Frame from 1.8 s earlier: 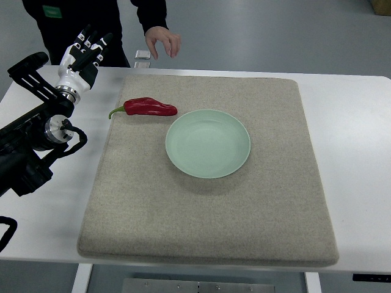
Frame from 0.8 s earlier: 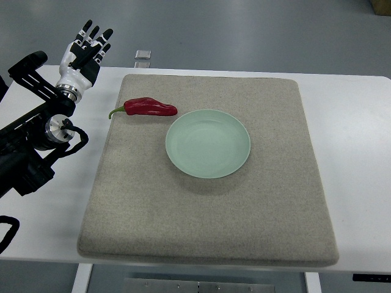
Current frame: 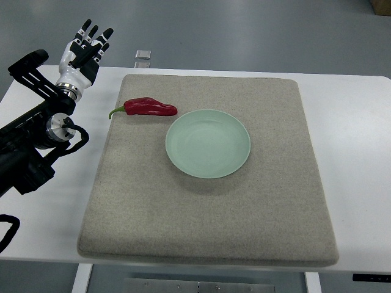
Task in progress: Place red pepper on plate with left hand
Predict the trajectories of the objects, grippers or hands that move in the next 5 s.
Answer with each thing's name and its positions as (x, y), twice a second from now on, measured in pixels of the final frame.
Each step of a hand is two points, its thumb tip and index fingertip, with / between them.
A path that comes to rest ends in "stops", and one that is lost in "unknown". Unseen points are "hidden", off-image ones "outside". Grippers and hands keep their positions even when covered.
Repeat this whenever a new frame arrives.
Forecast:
black and white robot hand: (112, 29)/(90, 20) (129, 43)/(110, 18) (145, 58)/(129, 16) (153, 83)/(149, 34) (147, 107)/(158, 59) (141, 116)/(158, 76) (139, 115)/(154, 86) (139, 115)/(151, 91) (140, 117)/(152, 95) (142, 117)/(153, 98) (142, 115)/(152, 100)

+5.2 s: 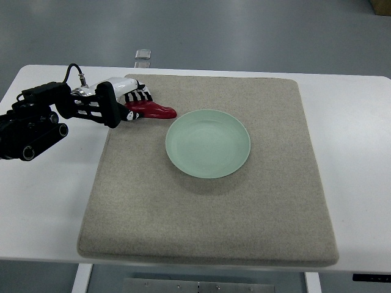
red pepper: (147, 109) (155, 94) (176, 111) (196, 128) (208, 138) (208, 136) (214, 137) (216, 139) (213, 143) stops
black and white robot hand: (142, 115)/(152, 101) (151, 99)/(159, 85) (171, 116)/(182, 102) (191, 132)/(204, 120) (203, 142)/(218, 129) (203, 140)/(218, 128) (203, 140)/(227, 111) (192, 109)/(207, 72) (159, 33)/(133, 1) (129, 24)/(102, 9) (113, 16)/(92, 15)

